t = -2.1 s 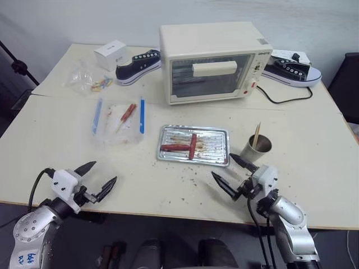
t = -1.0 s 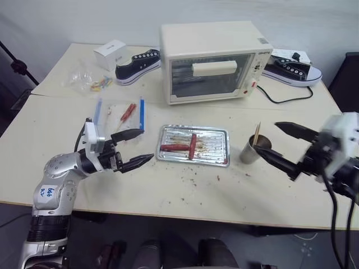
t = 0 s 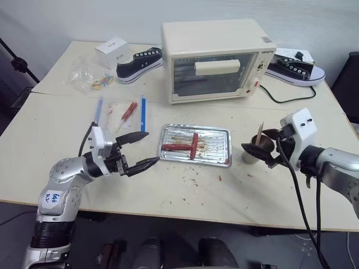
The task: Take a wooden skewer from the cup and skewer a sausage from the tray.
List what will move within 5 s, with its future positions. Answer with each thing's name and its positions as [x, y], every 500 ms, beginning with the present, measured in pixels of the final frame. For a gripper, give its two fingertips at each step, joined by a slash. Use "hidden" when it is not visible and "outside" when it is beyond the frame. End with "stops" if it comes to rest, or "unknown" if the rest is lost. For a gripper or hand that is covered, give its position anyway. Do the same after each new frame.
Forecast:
wooden skewer: [257, 141] [257, 141] [259, 142] [259, 144] [262, 140] [274, 110] [237, 96] [221, 91] [210, 97] [159, 131] [133, 153]
metal cup: [257, 149] [260, 145] [260, 146] [258, 152] [256, 157] [261, 156] stops
wooden skewer: [256, 142] [256, 143] [257, 144] [261, 148] [266, 151] [271, 152] [271, 152] [271, 152] [271, 152] [272, 152] [269, 151]
left gripper: [149, 133]/[160, 157] [149, 132]/[160, 157] [148, 132]/[159, 156] [150, 132]/[162, 156] [155, 131]/[166, 155] [170, 121]/[181, 147] [196, 92]/[211, 122] [208, 86]/[220, 105] [204, 100]/[206, 104] [155, 131]/[157, 135] [130, 153]/[131, 156]
right gripper: [241, 145]/[261, 131] [236, 145]/[255, 132] [236, 147]/[256, 132] [246, 139]/[256, 131] [258, 126]/[260, 123] [274, 95]/[276, 91] [246, 75]/[248, 72] [235, 69]/[237, 66] [245, 75]/[250, 69] [278, 120]/[297, 102] [275, 172]/[297, 148]

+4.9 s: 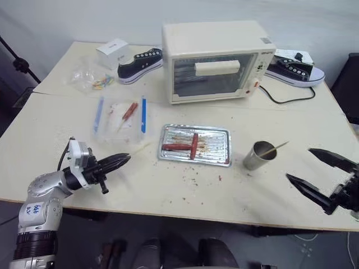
wooden skewer: [132, 153] [133, 151] [134, 150] [135, 150] [136, 150] [137, 149] [138, 149] [139, 152] [142, 168] [156, 171] [158, 169]
red sausage: [194, 146] [192, 145] [191, 145] [190, 144] [190, 141] [190, 140] [190, 140] [196, 142] [208, 177] [204, 171] [203, 173]
left gripper: [130, 154]/[131, 157] [130, 152]/[132, 155] [131, 150]/[133, 152] [132, 151]/[134, 154] [133, 151]/[135, 154] [134, 150]/[136, 153] [135, 149]/[136, 152] [136, 152]/[137, 155] [139, 165]/[139, 170] [152, 169]/[151, 173] [153, 166]/[153, 171]
right gripper: [286, 174]/[309, 149] [233, 163]/[251, 145] [179, 151]/[194, 140] [183, 154]/[196, 143] [186, 151]/[194, 146] [189, 148]/[196, 143] [191, 147]/[198, 142] [201, 148]/[205, 143] [216, 181]/[217, 173] [210, 176]/[211, 168] [209, 177]/[209, 169]

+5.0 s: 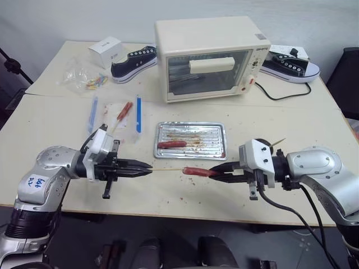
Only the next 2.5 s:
wooden skewer: [158, 169] [162, 172] [170, 169] [165, 162] [125, 131] [107, 100]
red sausage: [203, 173] [200, 173] [197, 170] [187, 160] [140, 119] [113, 88]
left gripper: [153, 166]/[153, 171] [157, 170]/[157, 174] [166, 167]/[166, 171] [162, 160]/[161, 164] [120, 132]/[122, 135] [104, 103]/[107, 104]
right gripper: [209, 177]/[209, 169] [207, 177]/[207, 169] [202, 175]/[202, 166] [200, 175]/[203, 157] [208, 164]/[218, 124] [204, 165]/[220, 126]

